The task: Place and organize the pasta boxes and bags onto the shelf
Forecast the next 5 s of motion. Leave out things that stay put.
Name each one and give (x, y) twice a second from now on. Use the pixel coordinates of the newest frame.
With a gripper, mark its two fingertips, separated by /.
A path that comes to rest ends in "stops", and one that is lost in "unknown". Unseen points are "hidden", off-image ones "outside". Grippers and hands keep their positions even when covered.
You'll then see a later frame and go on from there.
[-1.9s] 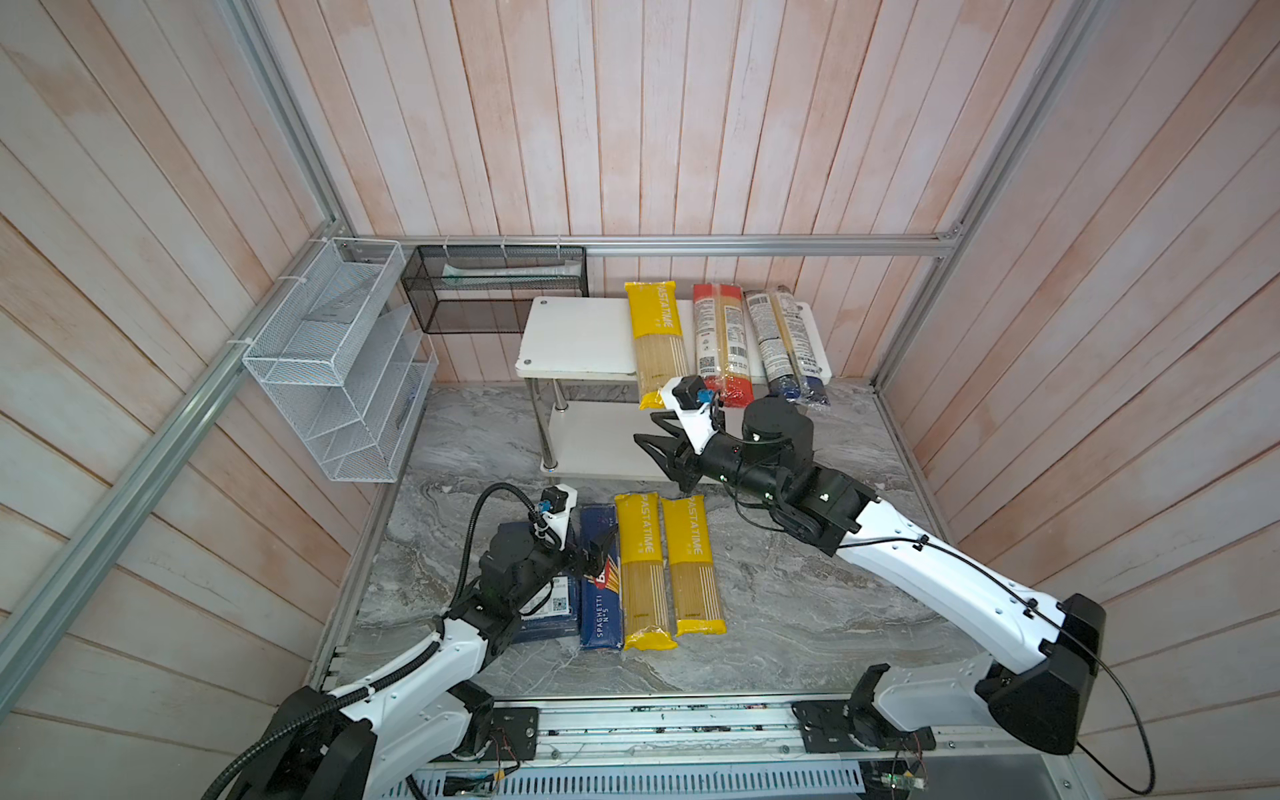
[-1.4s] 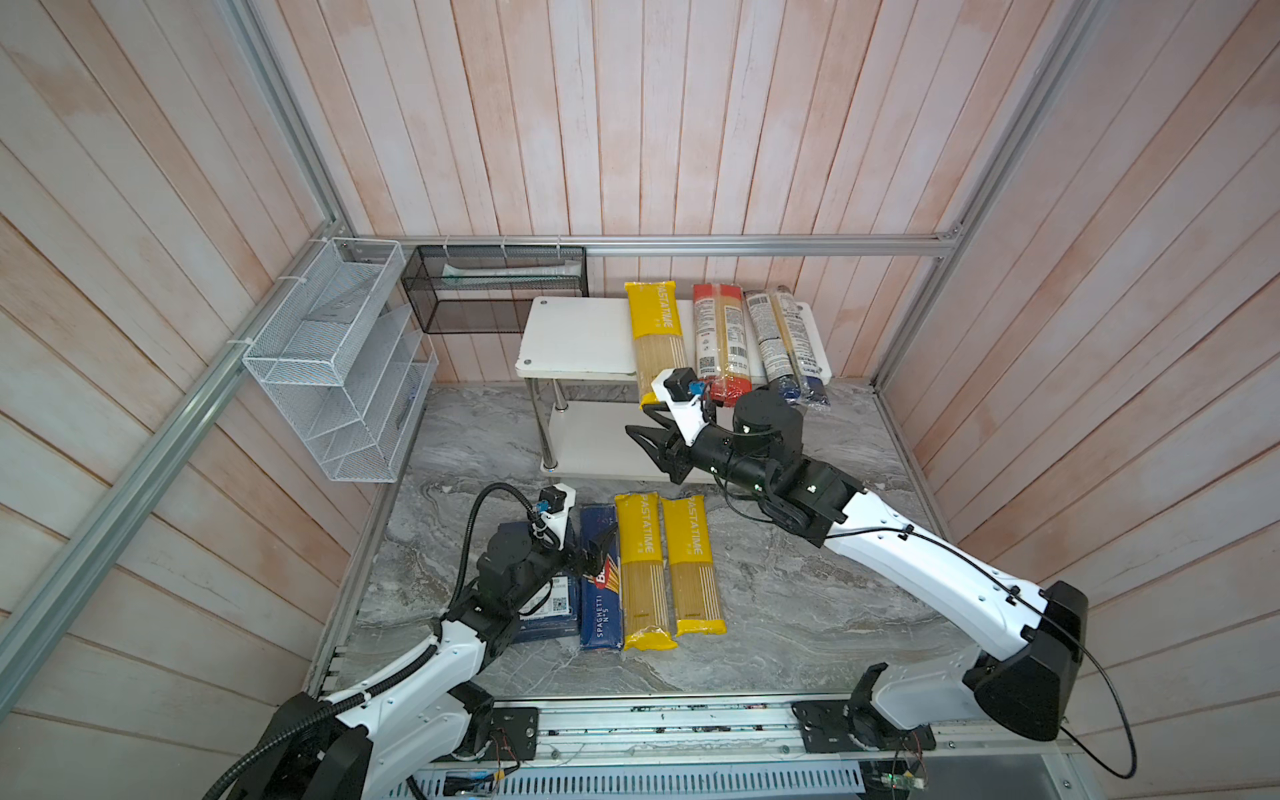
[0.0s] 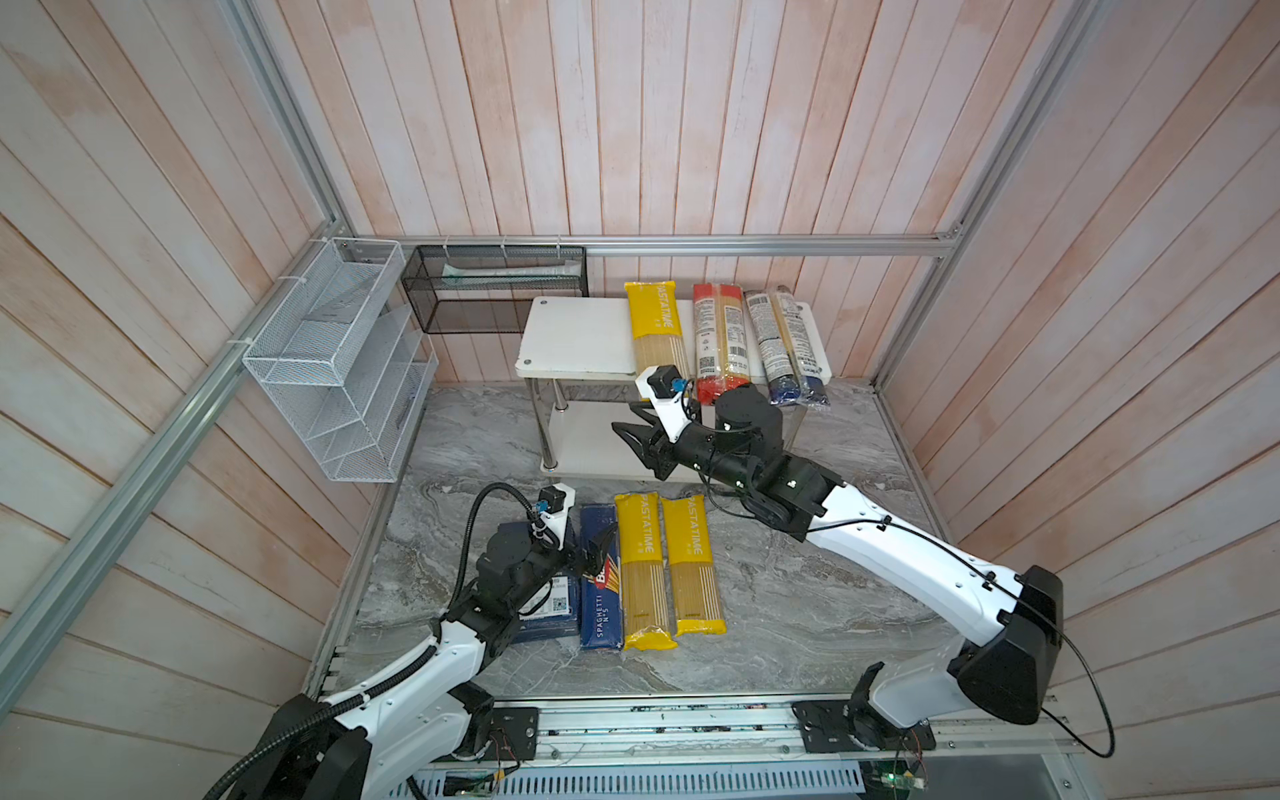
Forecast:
robot's left gripper: (573, 502)/(616, 525) (573, 503)/(616, 526) (573, 503)/(616, 525) (573, 503)/(616, 525) (573, 503)/(616, 525) (573, 503)/(616, 525) (573, 502)/(615, 525) (572, 502)/(615, 525) (567, 499)/(611, 521) (550, 496)/(594, 513) (534, 504)/(575, 515)
robot's right gripper: (612, 426)/(628, 409) (630, 455)/(649, 433) (675, 499)/(695, 481) (673, 496)/(694, 479) (636, 469)/(656, 447) (624, 455)/(644, 433) (623, 445)/(643, 423) (608, 443)/(626, 421) (600, 435)/(619, 413) (674, 500)/(698, 487) (685, 543)/(723, 539)

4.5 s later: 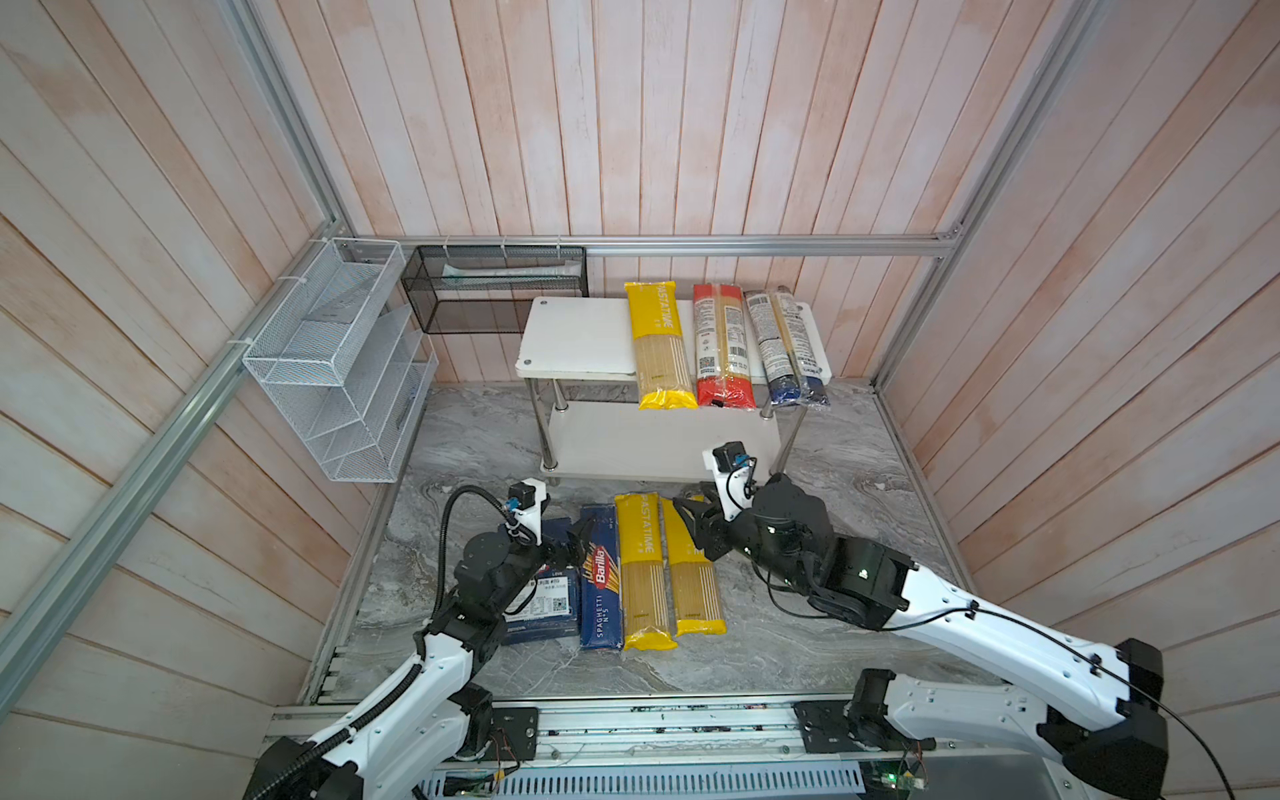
robot's right gripper: (674, 500)/(698, 487) (685, 543)/(723, 539) (675, 556)/(717, 554) (668, 568)/(711, 565) (671, 569)/(715, 566) (690, 573)/(735, 570) (684, 568)/(730, 563) (672, 571)/(717, 565) (685, 576)/(730, 571) (686, 569)/(731, 560) (684, 571)/(729, 560)

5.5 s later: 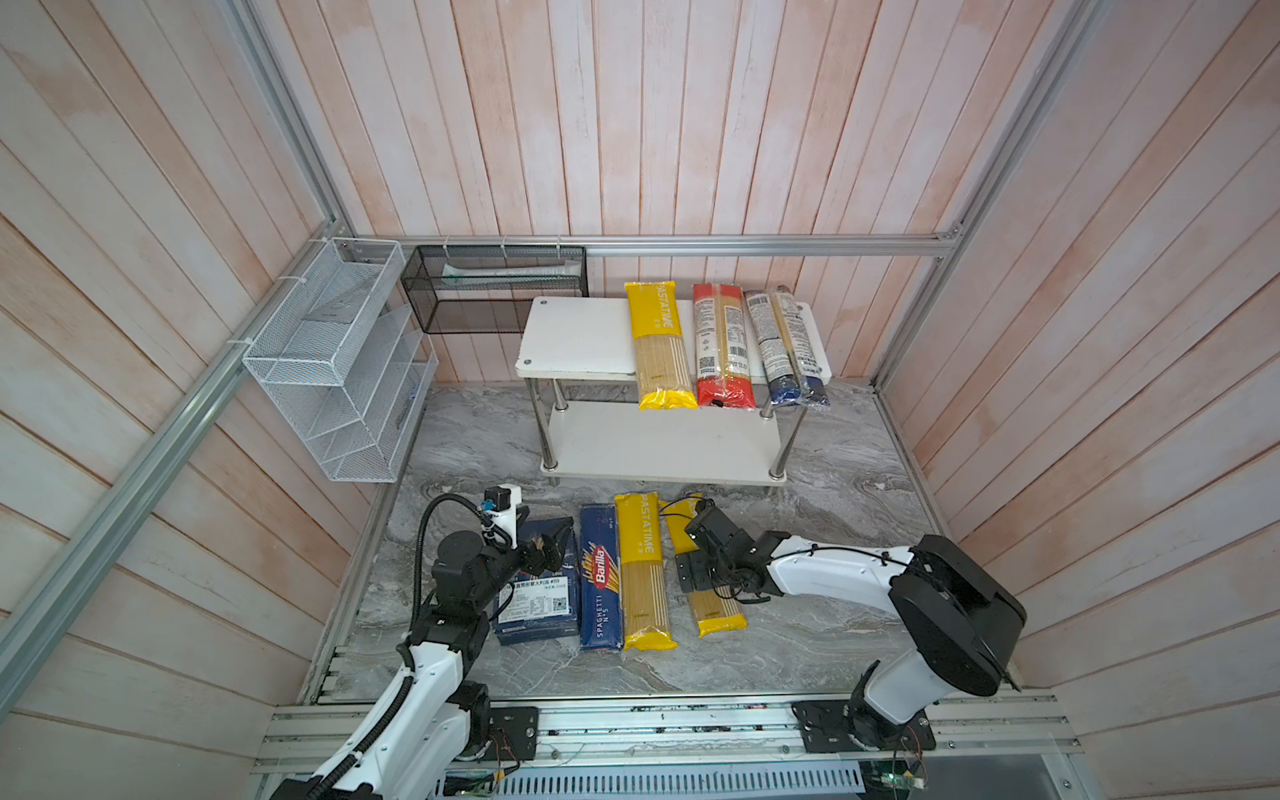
yellow spaghetti bag: (702, 564) (702, 564) (704, 569) (706, 573) (708, 576) (700, 563) (678, 541) (658, 528) (640, 516) (616, 497) (589, 472)
robot's right gripper: (681, 571)/(725, 561) (681, 565)/(719, 558) (687, 565)/(713, 560) (695, 571)/(712, 568) (697, 573)/(711, 570) (693, 562)/(704, 560) (671, 535)/(681, 532) (653, 531)/(662, 526) (635, 521)/(645, 516) (611, 496)/(620, 490) (587, 480)/(597, 474)

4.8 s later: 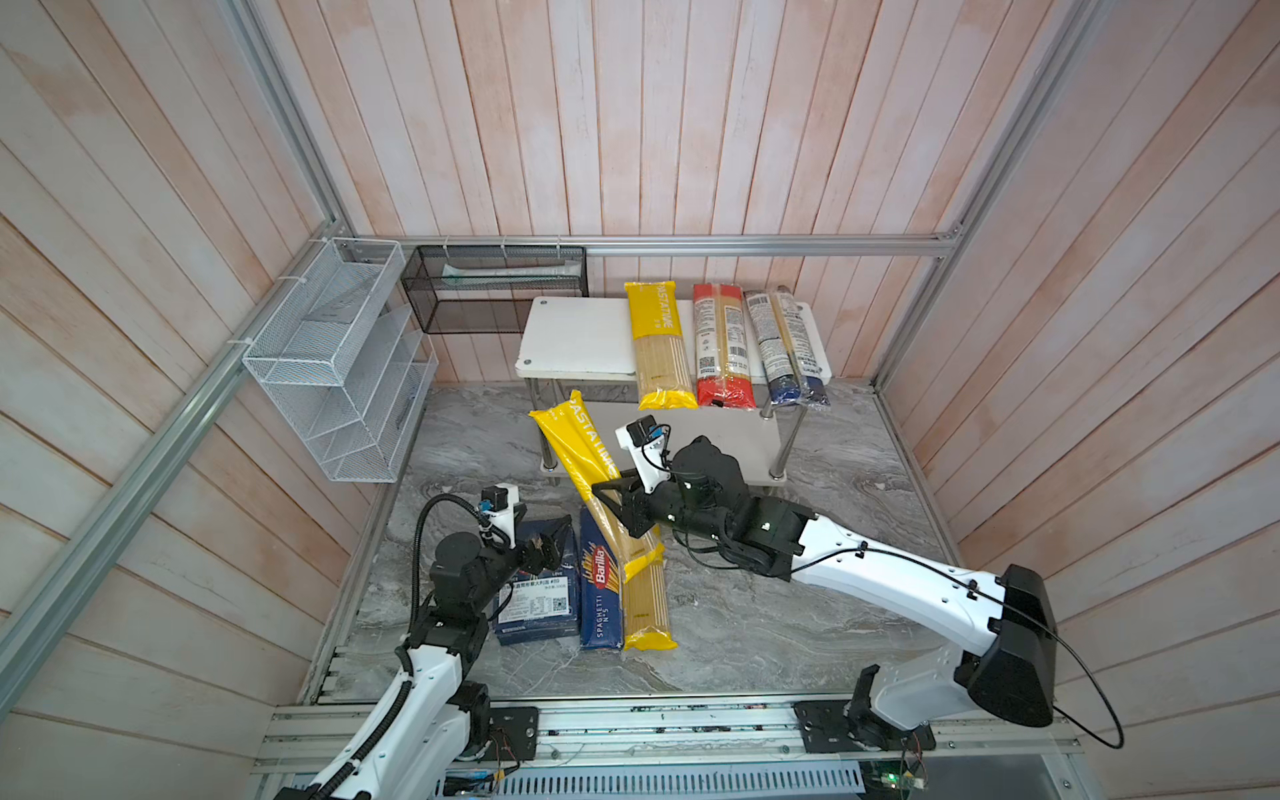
yellow spaghetti bag: (598, 484) (576, 454) (564, 420) (556, 384) (553, 355) (555, 338) (568, 327) (582, 322) (590, 319) (593, 322) (591, 330)
robot's right gripper: (594, 487)/(603, 481) (574, 457)/(584, 452) (559, 424)/(570, 419) (550, 390)/(562, 386) (547, 362)/(559, 358) (542, 337)/(554, 335) (570, 326)/(581, 327) (579, 321)/(589, 323) (581, 318)/(595, 321) stops

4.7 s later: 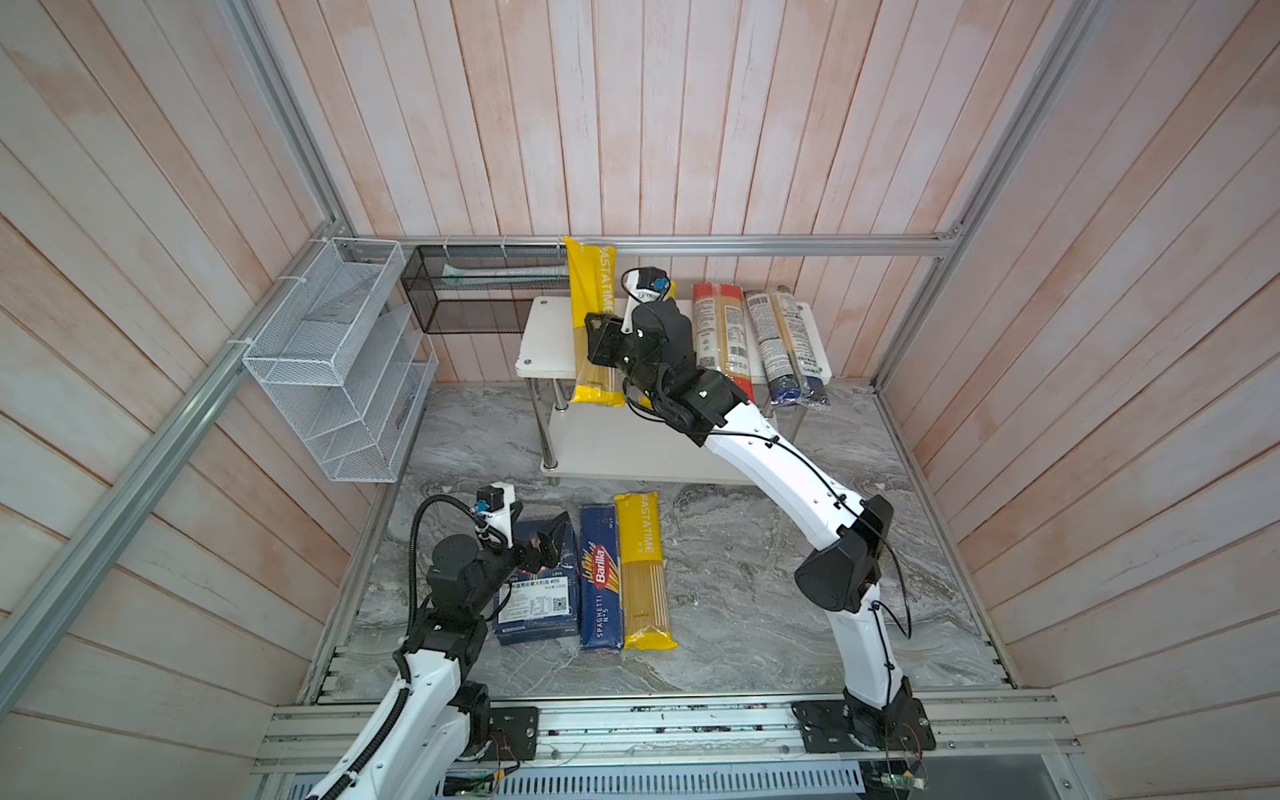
robot's right gripper: (586, 316)/(600, 319) (584, 313)/(599, 317) (583, 289)/(603, 294) (569, 310)/(592, 306) (574, 438)/(592, 423) (588, 455)/(604, 436) (574, 446)/(590, 426) (564, 430)/(580, 412) (547, 421)/(562, 403) (533, 417)/(548, 399) (519, 417)/(534, 398)

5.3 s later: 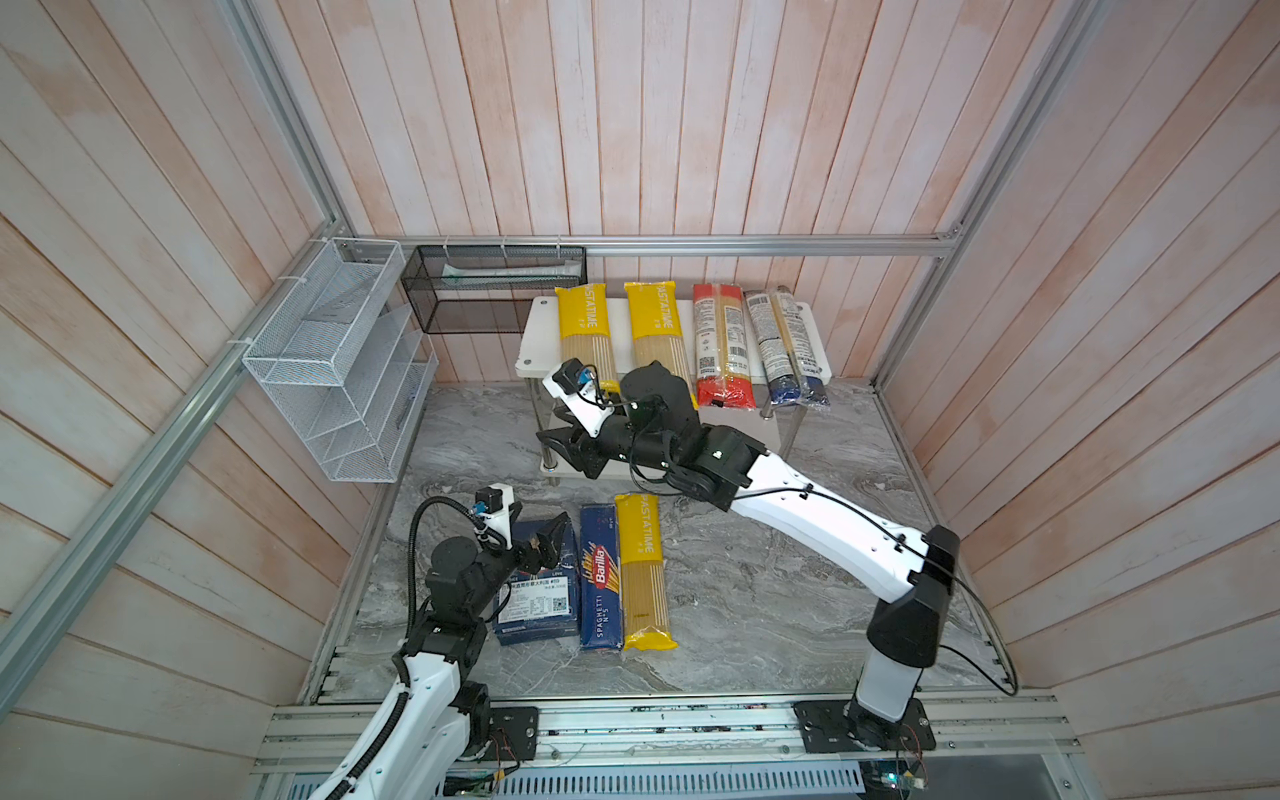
robot's left gripper: (522, 504)/(565, 515) (522, 505)/(566, 516) (522, 505)/(565, 516) (522, 483)/(564, 485) (552, 508)/(592, 523) stops
robot's right gripper: (537, 436)/(552, 416) (592, 472)/(609, 451) (615, 519)/(634, 503) (636, 554)/(668, 543) (634, 564)/(669, 554) (628, 572)/(664, 561) (629, 571)/(664, 560) (630, 572)/(665, 562) (634, 573)/(669, 562) (649, 571)/(685, 562) (662, 568)/(698, 555)

